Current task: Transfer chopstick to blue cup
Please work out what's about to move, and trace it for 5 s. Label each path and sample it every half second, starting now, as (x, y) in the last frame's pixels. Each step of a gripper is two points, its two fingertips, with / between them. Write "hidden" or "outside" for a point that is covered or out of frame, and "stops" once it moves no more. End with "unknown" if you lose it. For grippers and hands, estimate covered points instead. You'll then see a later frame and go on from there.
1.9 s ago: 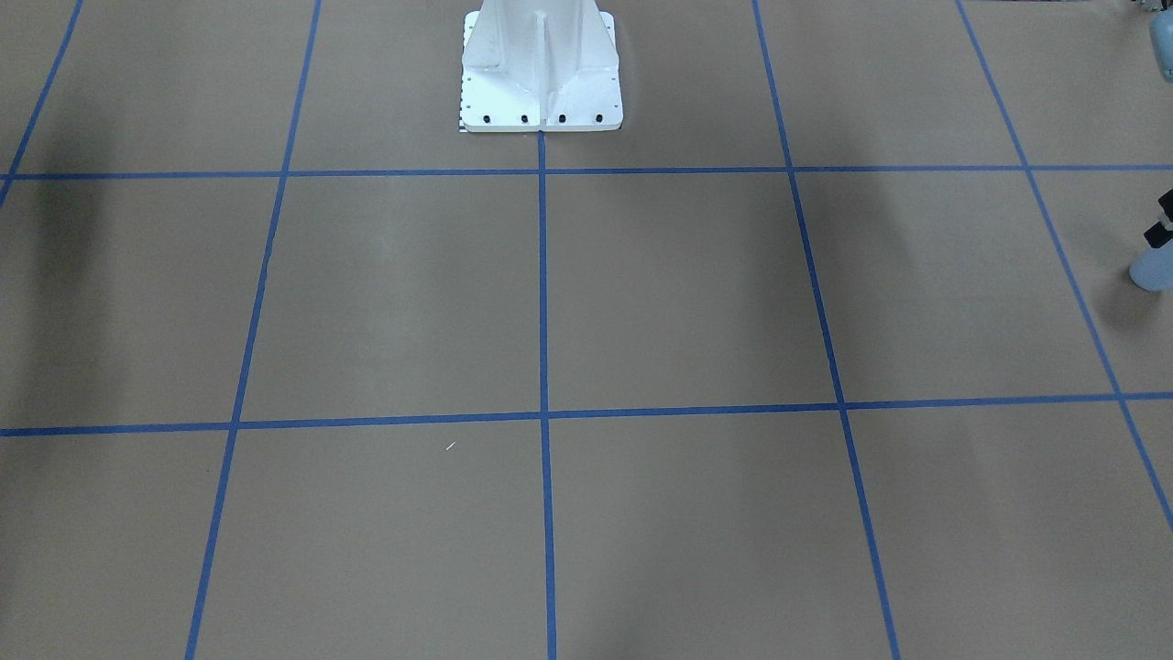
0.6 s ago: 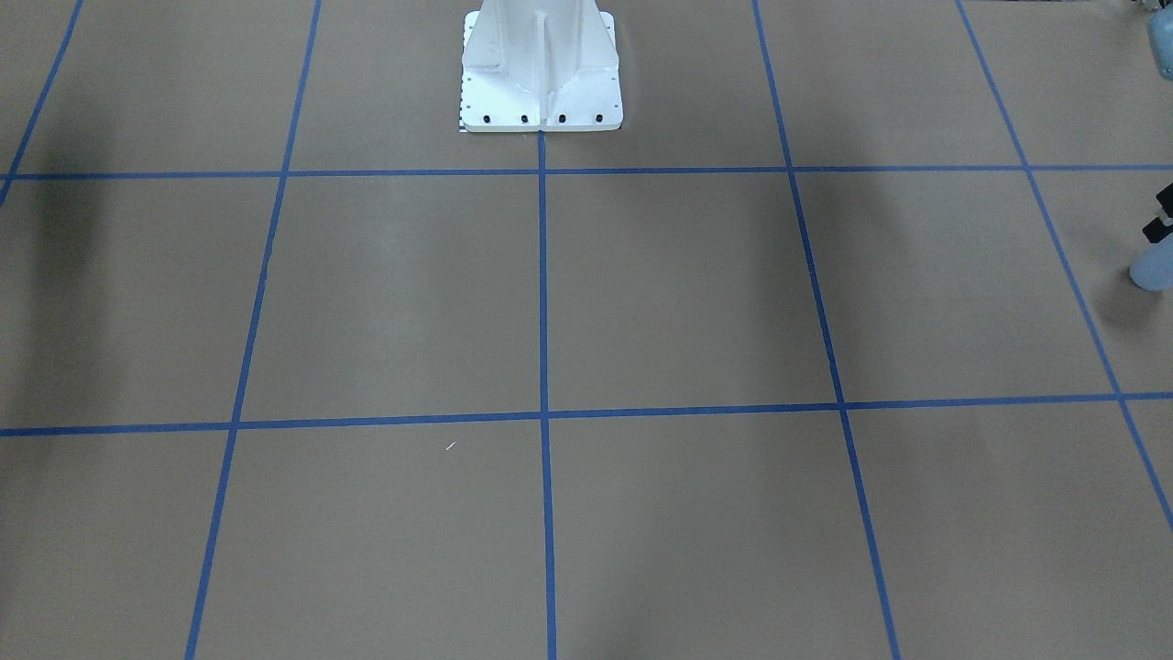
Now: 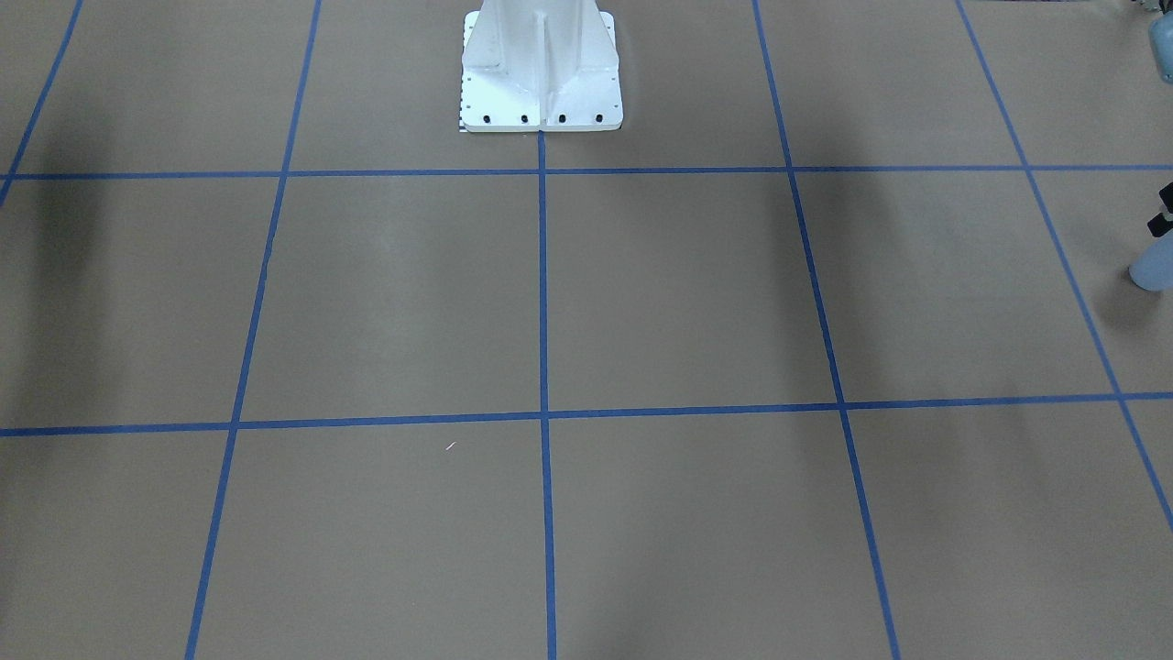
blue cup: (1160, 264) (1160, 264) (1160, 264) (1160, 264) (1160, 264) (1160, 264) (1150, 266) (1103, 277) (1056, 288) (847, 298) (676, 326)
robot's left gripper: outside/(1152, 233) outside/(1158, 232) outside/(1158, 237) outside/(1157, 240) outside/(1157, 240) outside/(1165, 243) outside outside (1062, 267)/(1059, 267) (820, 283)/(817, 283) (632, 304)/(629, 305)

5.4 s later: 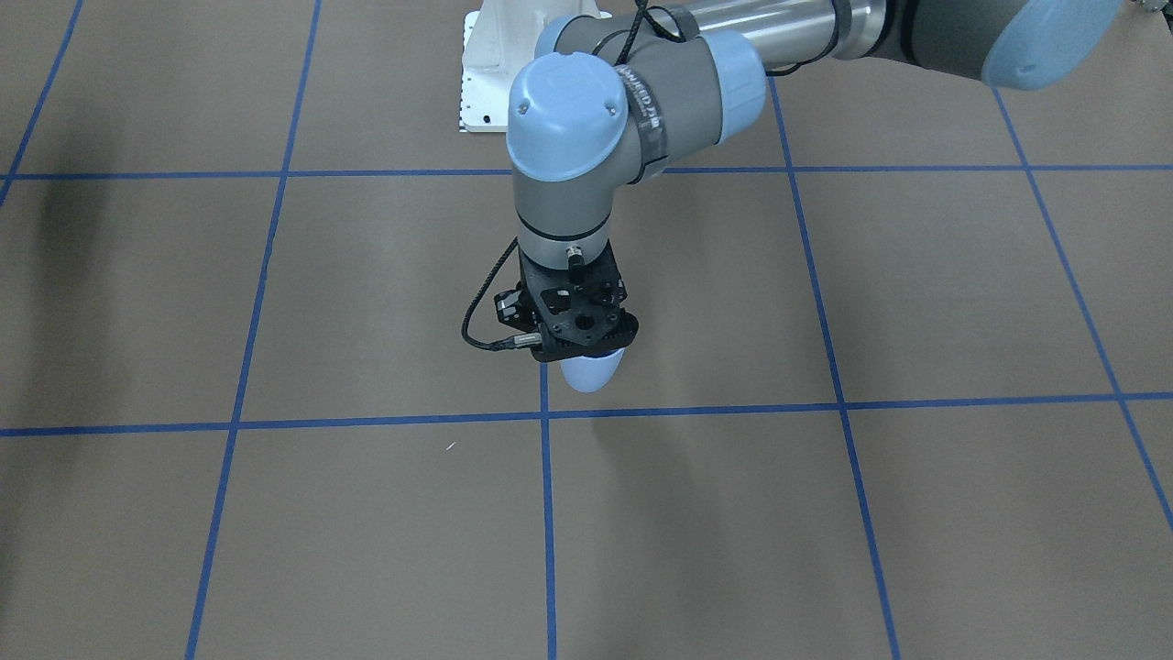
blue cup: (592, 358) (572, 358) (557, 356) (550, 350) (540, 346) (527, 342) stops
robot's left gripper: (566, 338)/(563, 339) (534, 349)/(532, 349) (527, 348)/(525, 348) (520, 341)/(517, 342) (509, 333)/(506, 333) (517, 318)/(483, 324) (590, 263)/(513, 274) (735, 276)/(659, 284) (750, 290)/(675, 296) stops

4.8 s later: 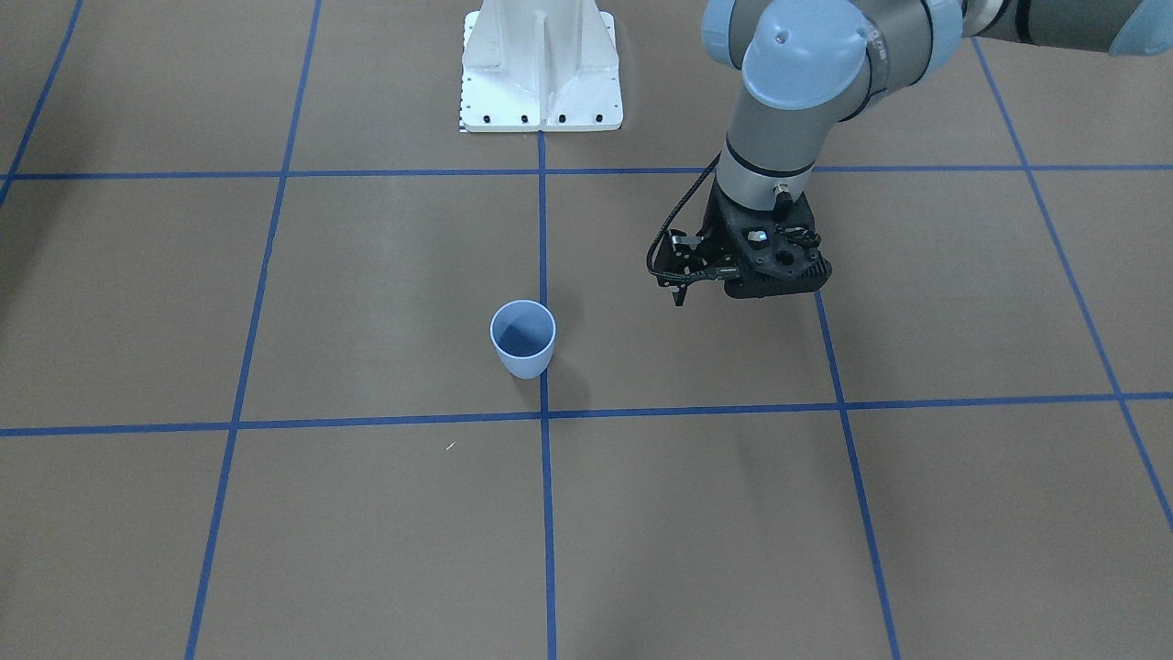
robot's left gripper: (755, 293)/(681, 300) (753, 292)/(679, 299) (753, 291)/(679, 298) (753, 291)/(679, 298) (751, 291)/(677, 298) (750, 294)/(676, 300) (772, 296)/(697, 301) (860, 300)/(782, 301) (1018, 309)/(933, 304) (1103, 312)/(1015, 304) (1126, 318)/(1038, 309)
robot's right gripper: outside outside outside outside outside outside outside outside outside (50, 240)/(43, 239) (294, 241)/(288, 240)

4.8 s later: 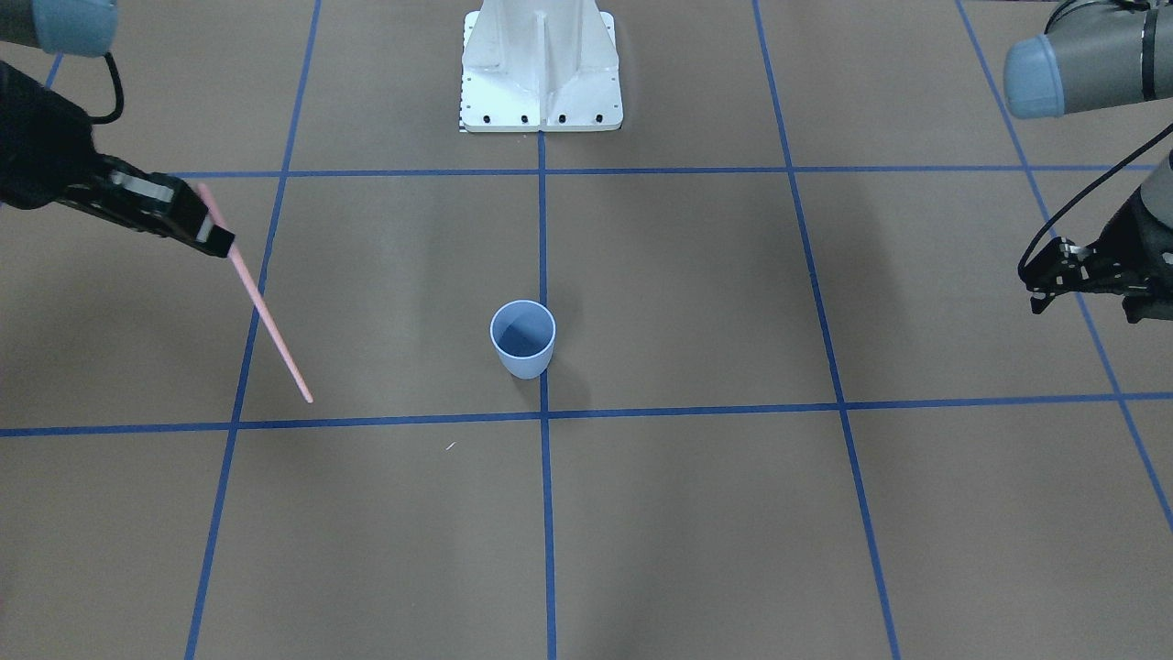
pink chopstick: (257, 292) (410, 253) (464, 240) (484, 256) (498, 279) (506, 290) (511, 294) stops
robot's left gripper: (1124, 317)/(1036, 307) (1127, 319)/(1040, 309) (1126, 318)/(1040, 310) (1124, 318)/(1038, 309) (1117, 317)/(1032, 306) (1117, 317)/(1033, 307) (1117, 318)/(1033, 308) (1120, 320)/(1035, 310) (1139, 320)/(1054, 312) outside/(1115, 322) outside
robot's right gripper: (225, 247)/(219, 246) (397, 216)/(390, 215) (457, 198)/(451, 198) (469, 234)/(463, 233) (489, 245)/(483, 244) (499, 265)/(487, 264) (501, 258)/(436, 251) (343, 285)/(278, 279) (127, 321)/(59, 322) outside outside

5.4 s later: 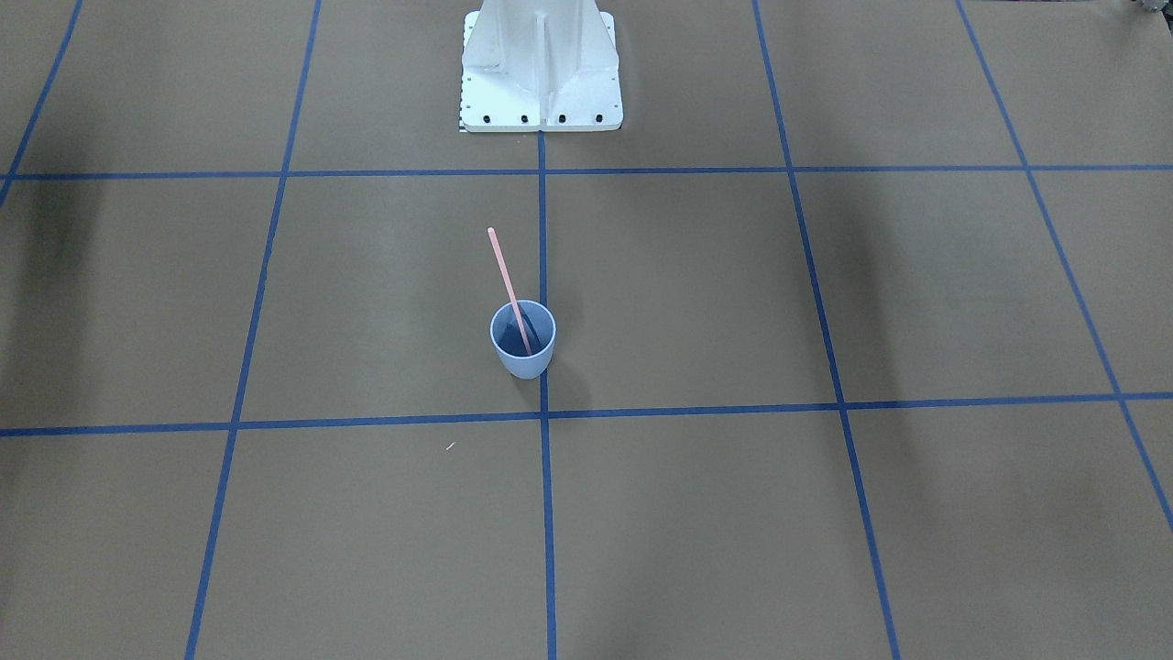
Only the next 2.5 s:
robot's left gripper: outside outside outside/(1156, 327) outside/(1149, 301) outside/(1156, 266) outside/(1159, 222)

